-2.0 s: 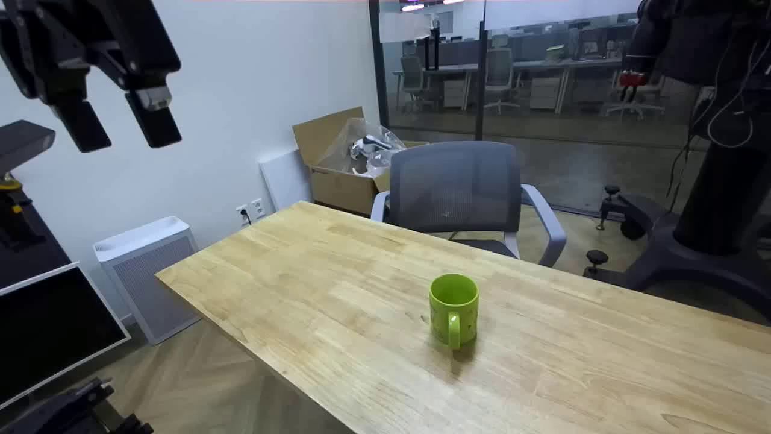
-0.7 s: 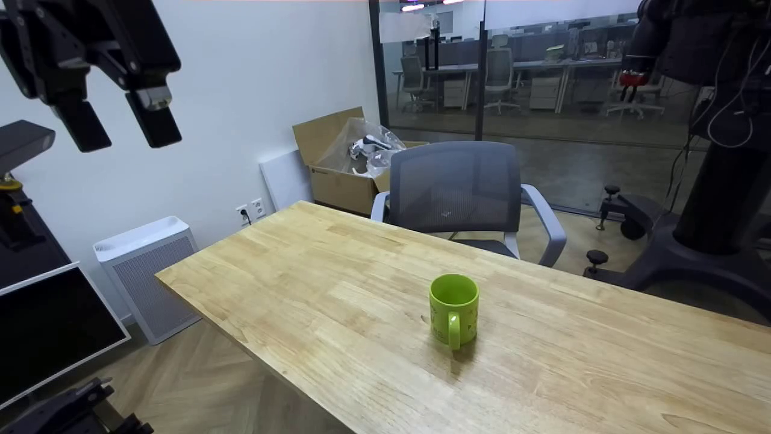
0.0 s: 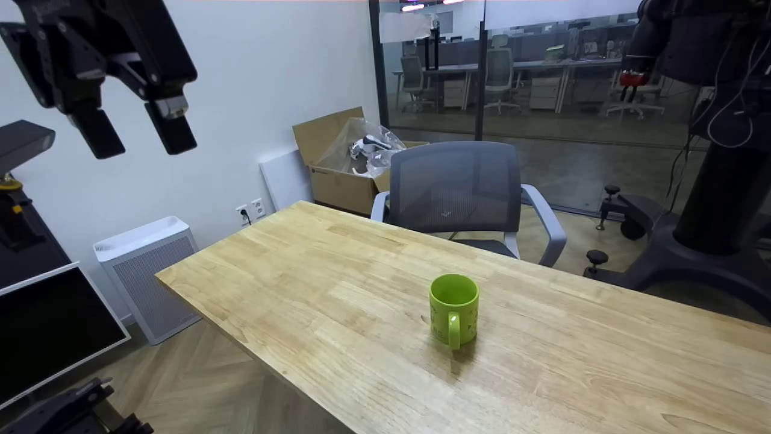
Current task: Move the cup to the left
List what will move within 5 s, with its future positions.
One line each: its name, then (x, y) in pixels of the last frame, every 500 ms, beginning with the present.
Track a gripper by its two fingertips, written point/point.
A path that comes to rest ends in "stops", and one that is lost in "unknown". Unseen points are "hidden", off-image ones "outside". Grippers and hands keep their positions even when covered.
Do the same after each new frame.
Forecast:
gripper: (184, 147)/(117, 152) (272, 177)/(204, 179) (386, 214)/(316, 208) (454, 241)/(389, 233) (465, 242)/(406, 236) (448, 255)/(394, 249) (441, 263)/(389, 258) (442, 275)/(391, 269) (437, 294)/(387, 288) (442, 302)/(392, 296) (447, 303)/(398, 297)

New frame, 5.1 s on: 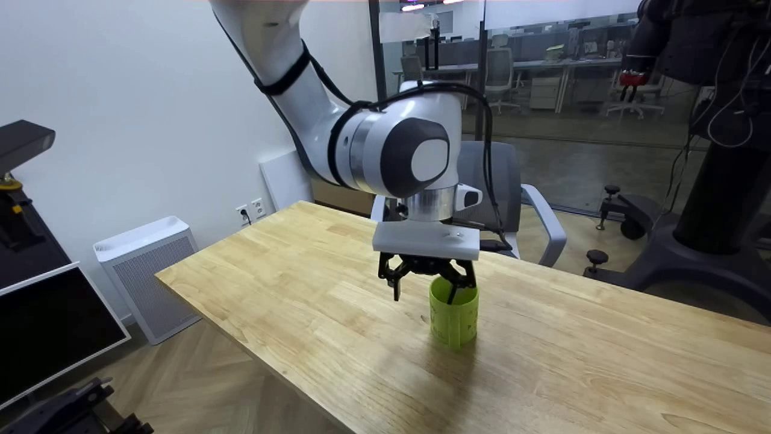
green mug: (454, 311) (454, 311) (455, 311) (463, 315) (468, 318) (470, 307) (454, 299) (423, 291) (398, 284) (381, 281) (367, 283)
gripper: (449, 304)/(399, 298) (455, 291)/(409, 287) (447, 294)/(425, 291) (443, 295)/(438, 294) (447, 298)/(443, 297) (451, 287)/(446, 286) (435, 279)/(431, 278) (402, 270)/(398, 270) (379, 265)/(375, 265) (361, 263)/(357, 263) (350, 267)/(346, 268)

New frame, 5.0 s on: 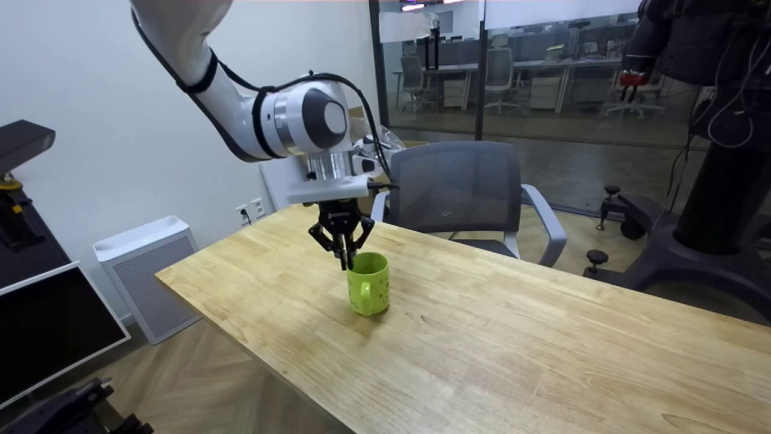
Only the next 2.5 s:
gripper: (350, 267)/(346, 268) (352, 268)/(347, 269) (366, 263)/(339, 265) (376, 224)/(335, 229) (377, 196)/(334, 203) (376, 200)/(334, 206)

